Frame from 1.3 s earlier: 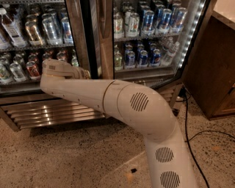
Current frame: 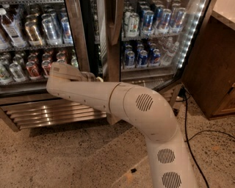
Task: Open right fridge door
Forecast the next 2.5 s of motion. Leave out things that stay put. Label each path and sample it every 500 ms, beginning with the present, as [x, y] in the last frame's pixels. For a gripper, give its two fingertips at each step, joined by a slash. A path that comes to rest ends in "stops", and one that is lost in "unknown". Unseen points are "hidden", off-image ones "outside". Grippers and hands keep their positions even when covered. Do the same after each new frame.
glass fridge door with steel frame: [152, 49] [152, 50] [154, 51] [156, 54] [155, 59] [131, 65]
robot gripper: [108, 82]/[106, 85] [109, 82]/[107, 85] [112, 83]/[110, 86] [117, 84]/[115, 87] [120, 84]/[119, 87] [120, 84]/[119, 87]

